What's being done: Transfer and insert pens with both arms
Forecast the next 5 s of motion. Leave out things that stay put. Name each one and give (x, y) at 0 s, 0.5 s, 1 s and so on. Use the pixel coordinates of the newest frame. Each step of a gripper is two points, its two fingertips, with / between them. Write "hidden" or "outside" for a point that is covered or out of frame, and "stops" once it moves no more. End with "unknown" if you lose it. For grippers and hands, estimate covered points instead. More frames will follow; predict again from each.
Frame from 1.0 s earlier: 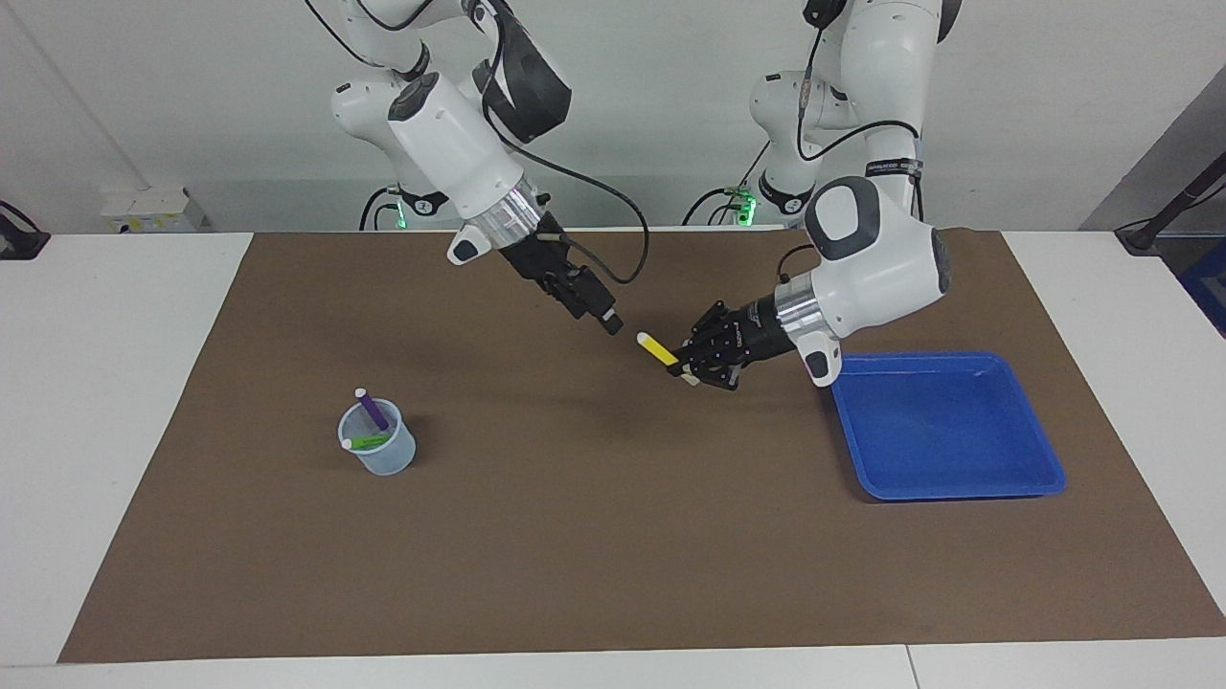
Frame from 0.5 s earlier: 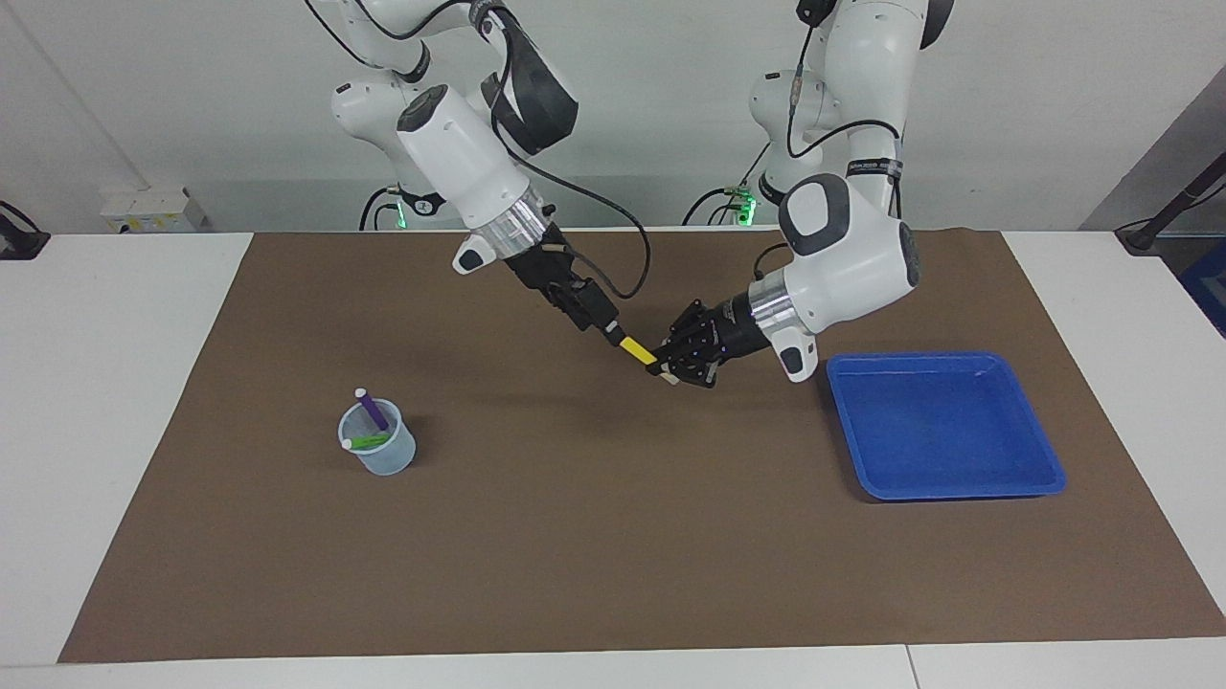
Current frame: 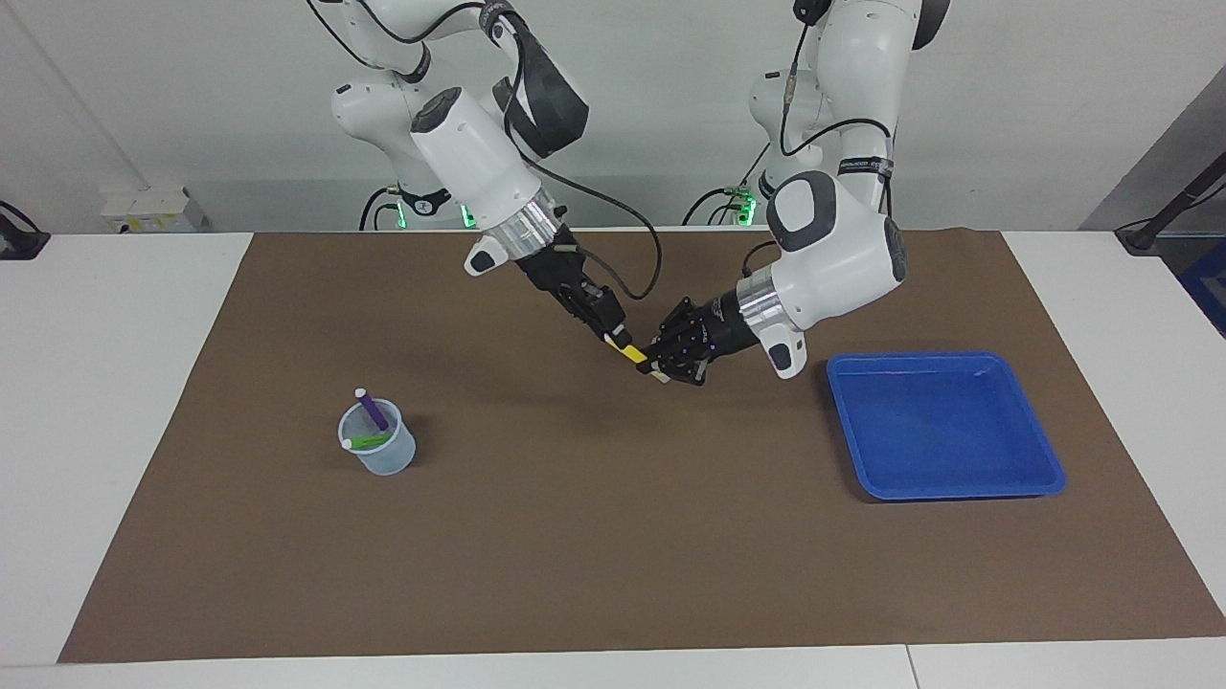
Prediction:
yellow pen: (638, 360) (640, 360) (642, 360) (625, 362) (570, 369) (425, 384) (364, 390) (366, 414) (383, 443) stops
robot's left gripper: (640, 370)/(640, 361) (642, 371)/(642, 362) (646, 376)/(646, 354) (728, 381)/(734, 335) (806, 372)/(824, 335) (815, 367)/(840, 334) (841, 366)/(878, 342) (904, 323)/(960, 312) (919, 245)/(985, 238) (904, 235)/(970, 231) (906, 236)/(973, 231)
robot's right gripper: (604, 335)/(623, 342) (611, 339)/(617, 342) (611, 339)/(618, 342) (594, 342)/(603, 343) (507, 365)/(518, 363) (410, 368)/(422, 364) (340, 368)/(352, 363) (346, 395)/(358, 390) (326, 396)/(377, 374) (297, 325)/(364, 298) (278, 226)/(350, 208)

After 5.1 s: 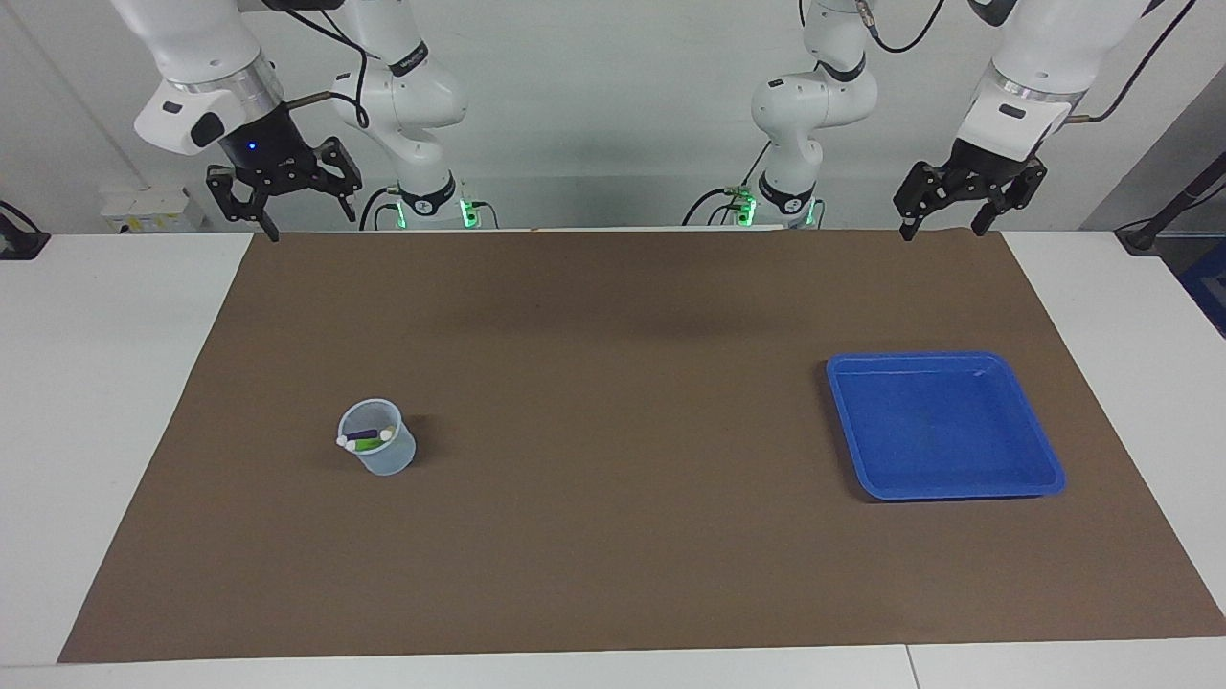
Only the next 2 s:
robot's right gripper: (276, 234)/(348, 216) (253, 229)/(330, 212) (248, 262)/(324, 253) (251, 269)/(327, 260) (271, 267)/(347, 257)

